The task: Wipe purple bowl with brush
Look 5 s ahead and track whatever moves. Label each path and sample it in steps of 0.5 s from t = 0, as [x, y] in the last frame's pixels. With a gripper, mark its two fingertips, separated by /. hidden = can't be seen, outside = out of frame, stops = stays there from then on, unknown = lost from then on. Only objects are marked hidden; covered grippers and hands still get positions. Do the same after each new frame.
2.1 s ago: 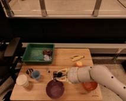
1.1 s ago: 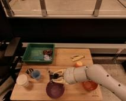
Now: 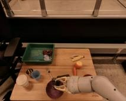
black dish brush: [56, 83] [61, 85] [59, 88] [54, 89] [56, 88] [59, 88] [61, 87] [61, 88] [62, 88] [61, 88] [60, 87]
purple bowl: [55, 89] [55, 89] [55, 89] [52, 88] [52, 88] [52, 88] [54, 87] [54, 87] [55, 87] [55, 87] [56, 87]
robot's right gripper: [57, 85]/[57, 83] [61, 87]/[62, 85] [61, 89]/[62, 88] [58, 89]/[58, 88] [59, 89]/[59, 88] [62, 89]/[63, 88] [64, 86]/[64, 85] [61, 86]/[61, 85] [63, 90]/[63, 88] [65, 85]/[65, 84] [65, 84]/[65, 83]

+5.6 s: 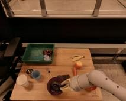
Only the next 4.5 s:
black dish brush: [58, 87] [60, 86] [61, 84] [58, 85] [59, 85] [60, 83] [58, 85] [61, 85] [60, 84] [56, 84]
purple bowl: [56, 86] [56, 86] [56, 86] [55, 85] [55, 85] [55, 85] [55, 85] [55, 85] [55, 85] [53, 84]
robot's right gripper: [62, 88]/[63, 87] [64, 87]/[65, 86] [65, 83]/[65, 82] [63, 85]/[63, 84] [64, 86]/[65, 85] [64, 82]/[64, 81] [62, 85]/[62, 84] [64, 86]/[64, 84] [64, 80]/[64, 79] [62, 85]/[62, 84]

